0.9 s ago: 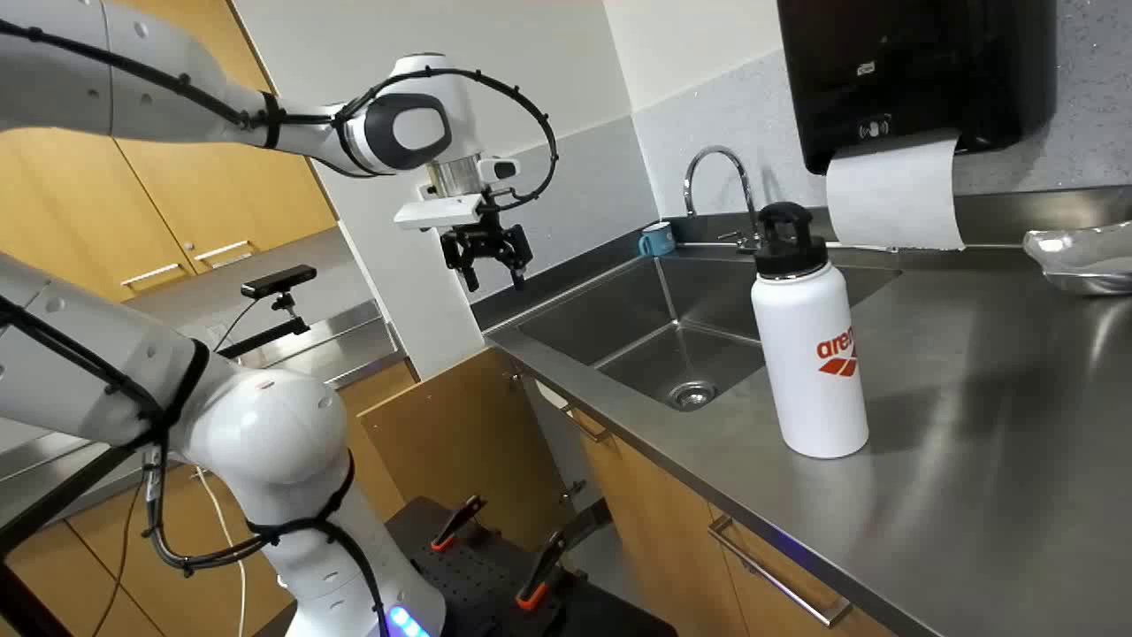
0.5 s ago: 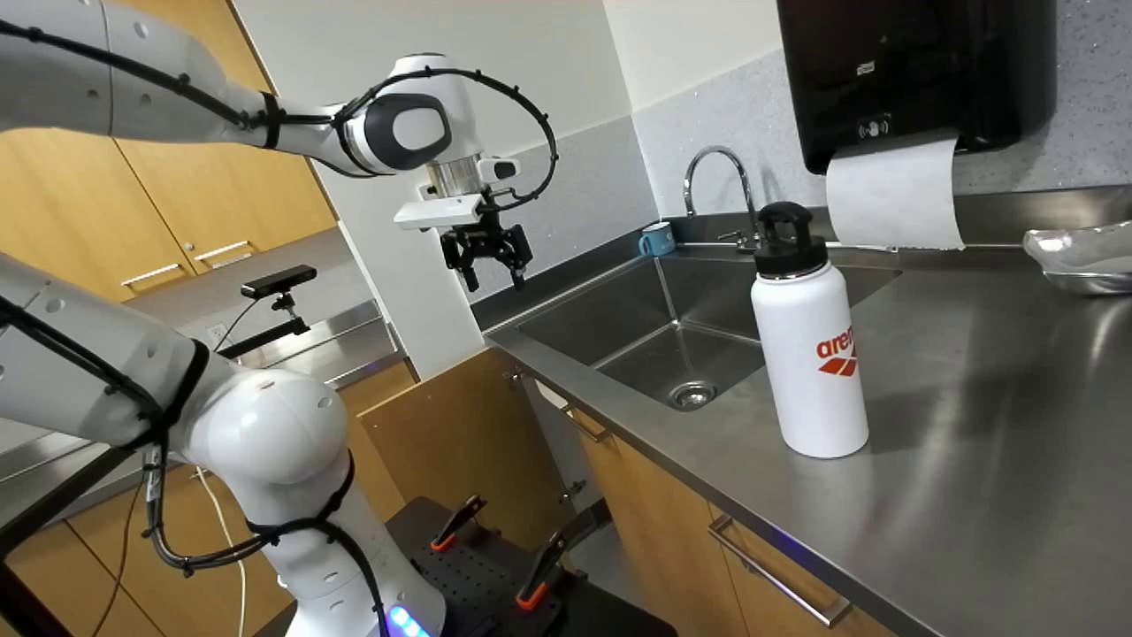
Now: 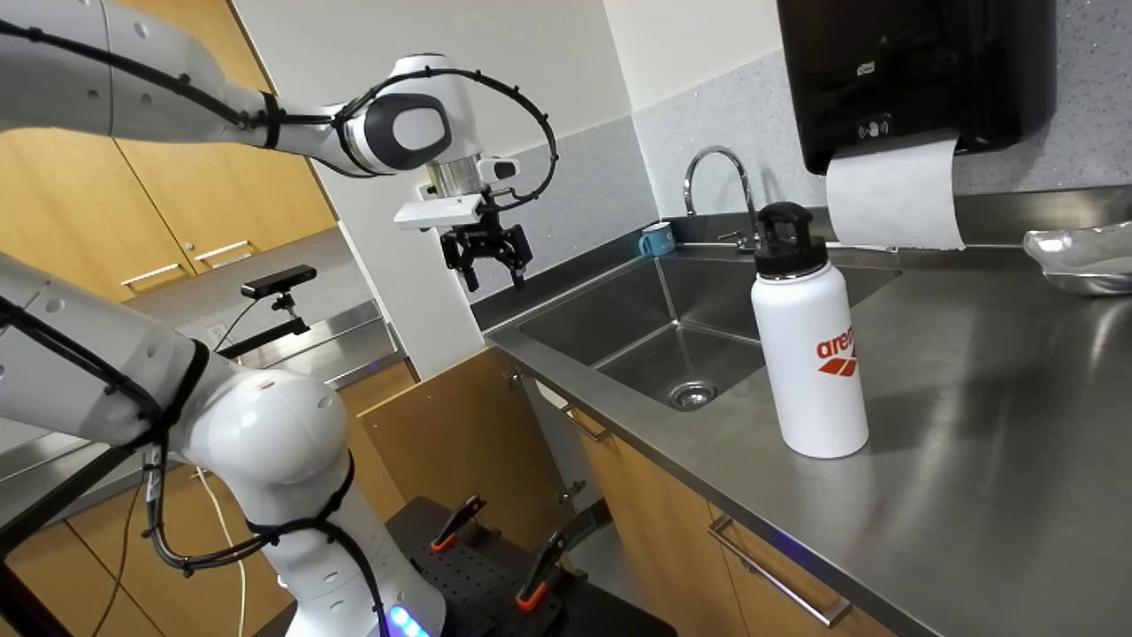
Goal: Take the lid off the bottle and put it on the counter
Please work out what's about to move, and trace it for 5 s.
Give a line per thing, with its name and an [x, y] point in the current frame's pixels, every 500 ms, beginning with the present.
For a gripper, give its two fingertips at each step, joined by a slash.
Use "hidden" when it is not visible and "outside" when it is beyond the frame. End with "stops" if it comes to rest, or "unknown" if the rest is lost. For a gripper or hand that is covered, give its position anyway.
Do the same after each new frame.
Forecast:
gripper: [519, 288]/[476, 289] [528, 257]/[481, 264] [573, 157]/[507, 181] [680, 140]/[600, 169] [689, 134]/[608, 163] [756, 141]/[666, 170] [796, 167]/[715, 198] [801, 185]/[719, 212] [801, 190]/[719, 217] [785, 210]/[731, 227] [770, 220]/[753, 226]

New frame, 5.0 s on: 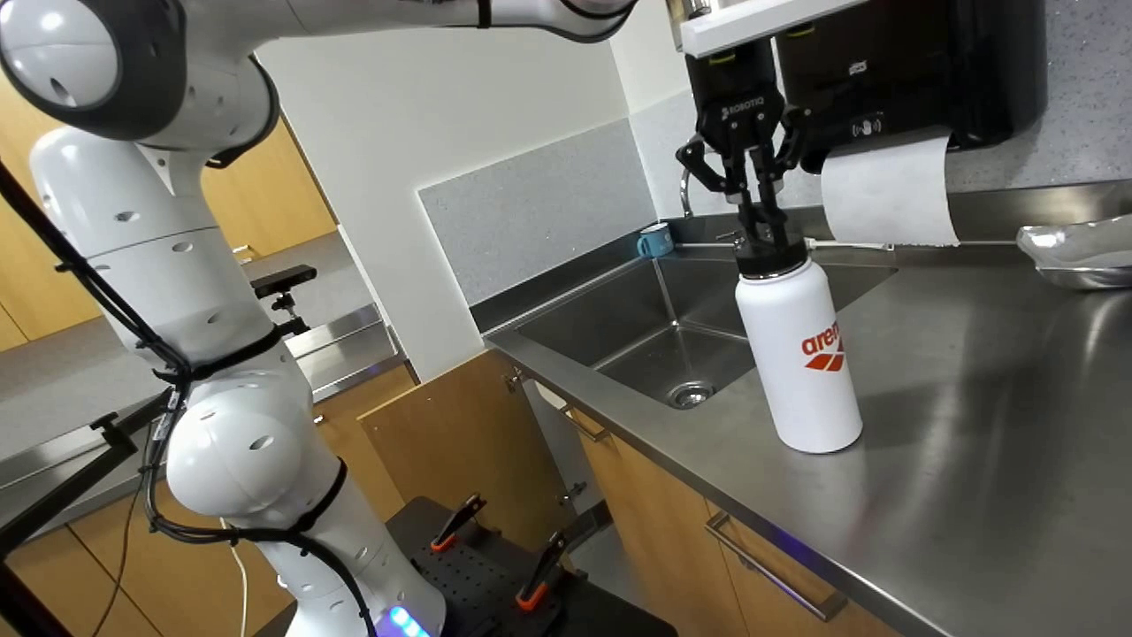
black bottle lid: [769, 241] [775, 234] [780, 227] [802, 195] [887, 195] [965, 278] [976, 370] [960, 454] [947, 516] stops
gripper: [770, 220]/[753, 226] [775, 219]/[758, 225] [781, 210]/[764, 216] [798, 172]/[780, 180] [886, 146]/[859, 156] [982, 249]/[947, 252] [994, 361]/[960, 357] [946, 464]/[919, 455] [956, 493]/[931, 482] [986, 471]/[917, 444] [1068, 273]/[915, 271]

